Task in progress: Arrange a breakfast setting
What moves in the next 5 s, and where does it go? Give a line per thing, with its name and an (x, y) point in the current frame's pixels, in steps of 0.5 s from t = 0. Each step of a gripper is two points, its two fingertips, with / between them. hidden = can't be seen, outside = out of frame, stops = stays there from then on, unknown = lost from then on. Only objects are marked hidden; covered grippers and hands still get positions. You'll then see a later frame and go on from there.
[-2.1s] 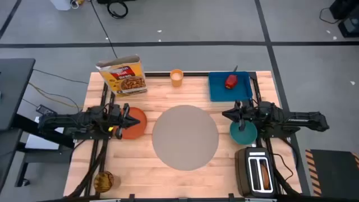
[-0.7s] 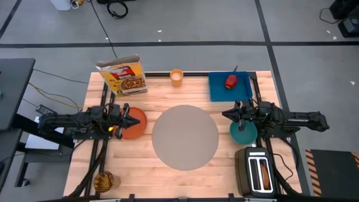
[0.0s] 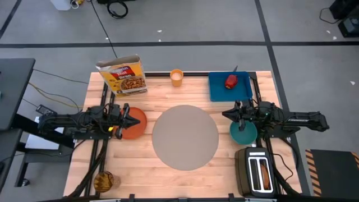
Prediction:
teal bowl: (243, 132) (243, 132) (243, 132) (243, 132) (243, 132) (241, 131) (236, 128) (220, 129) (195, 134) (190, 132) (189, 128)
robot's right gripper: (222, 113)/(222, 112) (223, 106)/(223, 105) (217, 111)/(217, 111) (225, 123)/(225, 123) (228, 129)/(233, 126) (228, 134)/(233, 132) (228, 134)/(228, 134) (205, 131)/(205, 131) (194, 151)/(194, 150) (193, 143)/(193, 143) (192, 141)/(191, 141)

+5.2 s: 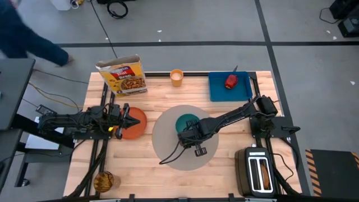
robot's right gripper: (192, 141)/(192, 140) (193, 141)/(191, 137) (177, 119)/(176, 111) (166, 93)/(167, 83) (171, 84)/(172, 76) (172, 84)/(174, 77) (173, 82)/(173, 79) (173, 81)/(173, 80) (177, 82)/(177, 82) (191, 98)/(192, 97) (207, 114)/(208, 113)

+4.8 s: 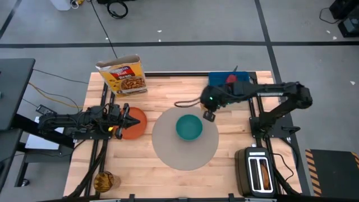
robot's left gripper: (140, 122)/(140, 122) (140, 122)/(140, 122) (140, 122)/(140, 122) (140, 122)/(140, 122) (140, 122)/(140, 122) (140, 122)/(140, 122) (140, 122)/(140, 122) (139, 120)/(139, 120) (128, 131)/(128, 131) (136, 150)/(135, 151) (117, 171)/(117, 171)
robot's right gripper: (204, 107)/(204, 106) (201, 117)/(201, 116) (199, 115)/(199, 114) (199, 113)/(199, 112) (199, 114)/(200, 111) (199, 111)/(200, 106) (195, 135)/(194, 128) (198, 150)/(195, 143) (193, 143)/(191, 135) (191, 142)/(191, 135) (191, 138)/(191, 131)

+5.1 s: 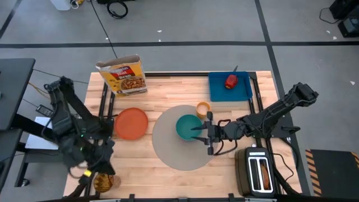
amber glass: (107, 182) (107, 182) (107, 182) (107, 182) (107, 182) (107, 183) (107, 187) (107, 191) (107, 193) (108, 194) (110, 192)
metal spoon: (103, 181) hidden hidden hidden hidden hidden hidden hidden hidden (102, 194) (102, 191)
robot's left gripper: (114, 175)/(114, 175) (106, 172)/(106, 173) (105, 171)/(104, 179) (108, 169)/(107, 177) (108, 171)/(107, 177) (107, 173)/(107, 174) (106, 172)/(106, 173) (103, 175)/(103, 176) (101, 178)/(101, 179) (101, 178)/(101, 179) (107, 171)/(107, 172)
robot's right gripper: (190, 136)/(190, 129) (187, 126)/(187, 118) (186, 124)/(186, 117) (186, 125)/(186, 118) stops

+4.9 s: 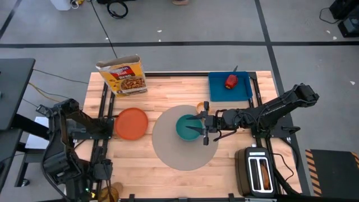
metal spoon: (103, 192) (101, 187) (111, 174) (125, 159) (138, 144) (150, 131) (163, 118) (163, 117) (164, 117) (164, 117) (167, 118)
robot's left gripper: (106, 174)/(106, 174) (104, 167)/(104, 167) (103, 163)/(103, 164) (99, 156)/(99, 157) (130, 122)/(131, 123) (154, 113)/(154, 113) (156, 113)/(157, 113) stops
robot's right gripper: (186, 126)/(186, 119) (187, 130)/(187, 123) (187, 130)/(187, 123) (187, 130)/(187, 123) (179, 129)/(180, 123) (166, 125)/(169, 119) (163, 123)/(165, 116) (164, 119)/(165, 116) (165, 117)/(166, 115) stops

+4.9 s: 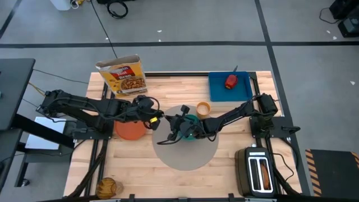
metal spoon: (164, 117) (186, 125) (211, 137) (217, 144) (214, 143) stops
robot's left gripper: (157, 111)/(158, 112) (147, 106)/(149, 112) (147, 114)/(149, 121) (149, 118)/(151, 124) (149, 122)/(150, 128) (148, 123)/(150, 130) (148, 123)/(150, 130) (140, 126)/(142, 132) stops
robot's right gripper: (166, 117)/(166, 116) (182, 124)/(182, 123) (211, 134)/(212, 134) (214, 140)/(215, 140) (210, 135)/(211, 135) (208, 133)/(210, 133) (207, 133)/(209, 133) (198, 131)/(200, 129) (184, 131)/(184, 130) (186, 137)/(186, 136) (186, 139)/(186, 137)

